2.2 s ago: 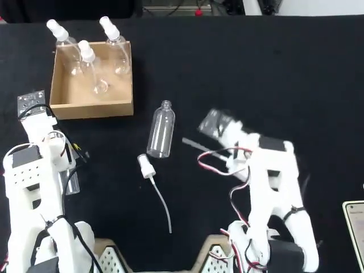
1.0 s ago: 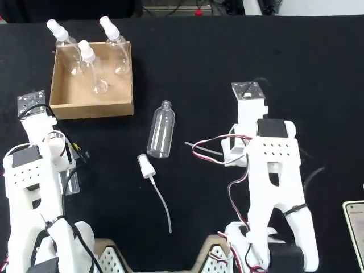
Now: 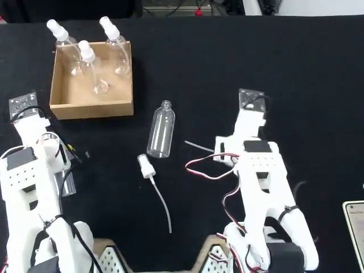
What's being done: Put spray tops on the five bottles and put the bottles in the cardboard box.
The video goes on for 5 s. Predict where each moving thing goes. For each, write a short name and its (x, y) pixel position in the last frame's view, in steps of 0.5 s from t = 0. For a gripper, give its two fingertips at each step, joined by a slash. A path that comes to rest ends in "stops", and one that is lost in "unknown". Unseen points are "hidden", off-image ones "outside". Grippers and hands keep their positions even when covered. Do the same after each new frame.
white spray top with tube: (230, 155) (230, 156) (230, 156) (230, 156) (230, 158) (230, 155) (230, 146) (231, 135) (231, 131) (232, 126) (232, 127)
right gripper: (239, 159)/(254, 163) (239, 159)/(254, 159) (245, 159)/(258, 160) (244, 152)/(257, 159) (244, 152)/(257, 159) (243, 152)/(255, 158) (240, 145)/(253, 150) (239, 133)/(252, 137) (240, 126)/(252, 133) (241, 119)/(253, 129) (240, 117)/(252, 127)

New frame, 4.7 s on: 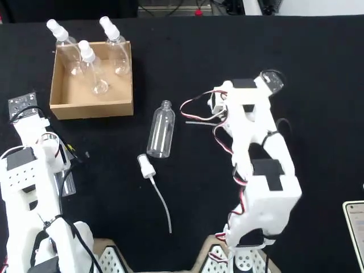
white spray top with tube: (232, 125) (232, 128) (232, 131) (232, 130) (232, 129) (232, 129) (230, 129) (227, 131) (230, 138) (230, 136) (227, 130)
right gripper: (241, 117)/(253, 128) (239, 118)/(251, 127) (236, 119)/(249, 125) (232, 120)/(248, 122) (228, 122)/(247, 119) (225, 114)/(244, 113) (224, 111)/(241, 111) (223, 112)/(239, 112) (225, 118)/(237, 118) (225, 116)/(237, 116) (223, 109)/(235, 110)

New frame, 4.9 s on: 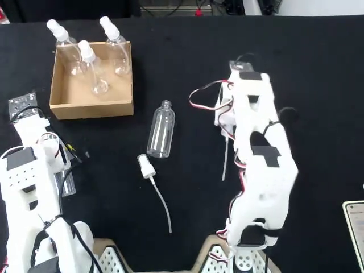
clear plastic bottle: (61, 169) (74, 162) (92, 155) (117, 146) (143, 138) (144, 136) (144, 136) (143, 138) stops
white spray top with tube: (227, 133) (223, 117) (213, 98) (192, 74) (172, 51) (162, 70) (148, 86) (151, 111) (148, 119) stops
left gripper: (49, 156)/(73, 150) (66, 143)/(92, 143) (87, 134)/(113, 138) (112, 130)/(138, 137) (137, 127)/(163, 135) (138, 125)/(164, 133) (138, 125)/(164, 133) (138, 126)/(164, 136) stops
right gripper: (224, 113)/(235, 113) (220, 95)/(234, 95) (209, 75)/(226, 75) (187, 53)/(206, 53) (164, 31)/(186, 31) (154, 49)/(175, 48) (138, 68)/(158, 65) (144, 93)/(164, 89) (141, 104)/(161, 98) (137, 109)/(156, 102) (140, 110)/(163, 102)

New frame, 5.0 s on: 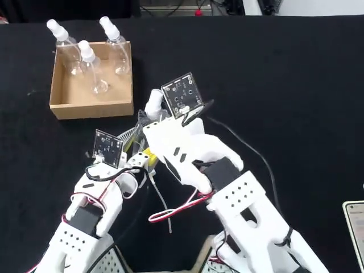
clear plastic bottle: (143, 139) (143, 138) (143, 138) (144, 138) (130, 136) (116, 133) (95, 117) (70, 97) (64, 83) (62, 77) (57, 75)
white spray top with tube: (148, 119) (149, 120) (148, 121) (147, 122) (132, 120) (118, 117) (96, 102) (66, 82) (58, 67) (56, 60) (50, 58)
left gripper: (138, 126)/(163, 139) (138, 126)/(163, 136) (138, 126)/(163, 135) (138, 126)/(163, 135) (122, 123)/(148, 130) (107, 119)/(134, 126) (83, 103)/(113, 105) (54, 85)/(87, 80) (48, 72)/(80, 65) (47, 66)/(77, 59) (42, 65)/(69, 57)
right gripper: (140, 110)/(163, 102) (144, 104)/(162, 92) (165, 108)/(186, 100) (186, 112)/(210, 108) (194, 123)/(218, 120) (193, 130)/(217, 126) stops

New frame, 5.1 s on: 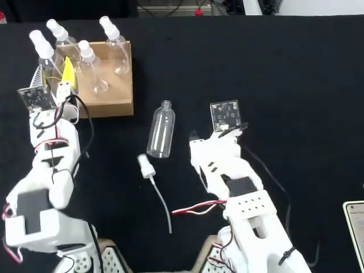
clear plastic bottle: (56, 75) (59, 76) (61, 75) (62, 75) (64, 75) (66, 77) (63, 78) (61, 82) (64, 85) stops
white spray top with tube: (49, 57) (53, 59) (55, 59) (56, 59) (58, 59) (61, 62) (59, 63) (56, 68) (58, 73) stops
left gripper: (41, 64)/(68, 57) (45, 65)/(71, 58) (47, 65)/(72, 58) (49, 65)/(74, 58) (51, 65)/(75, 59) (53, 68)/(78, 62) (50, 70)/(76, 63) (45, 72)/(75, 65) (39, 75)/(75, 67) (36, 82)/(74, 72) (35, 95)/(78, 90)

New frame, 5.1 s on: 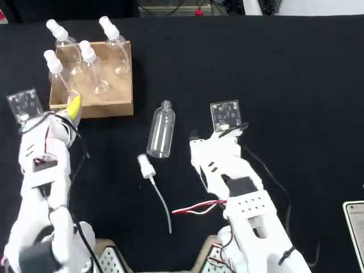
clear plastic bottle: (65, 86) (65, 86) (65, 86) (65, 86) (65, 86) (65, 86) (64, 87) (57, 83) (53, 81) stops
white spray top with tube: (60, 73) (60, 73) (60, 73) (60, 73) (60, 73) (60, 73) (60, 73) (53, 70) (49, 68) (48, 68) (46, 67)
clear plastic bottle: (162, 131) (162, 131) (162, 131) (162, 131) (162, 131) (157, 128) (131, 131) (109, 154) (102, 167) (104, 172) (105, 176)
white spray top with tube: (155, 185) (155, 185) (155, 185) (155, 185) (155, 185) (155, 185) (146, 189) stops
cardboard box: (92, 80) (92, 80) (92, 80) (92, 80) (92, 80) (92, 80) (91, 80) (84, 79) (81, 79) stops
clear bottle with white spray top: (94, 68) (94, 68) (94, 68) (94, 68) (94, 68) (94, 68) (94, 68) (85, 69) (80, 69) stops
clear bottle with white spray top: (116, 47) (116, 47) (116, 47) (116, 47) (116, 47) (116, 47) (116, 47) (111, 50) stops
left gripper: (34, 98)/(80, 95) (39, 116)/(89, 118) (100, 129)/(149, 136) (130, 127)/(175, 140) (137, 122)/(180, 132) (143, 126)/(170, 133) (121, 126)/(145, 133) (100, 144)/(123, 152) (93, 157)/(115, 166) (95, 163)/(116, 174) (97, 168)/(117, 182)
right gripper: (193, 130)/(217, 127) (193, 130)/(217, 127) (204, 128)/(228, 126) (211, 122)/(235, 122) stops

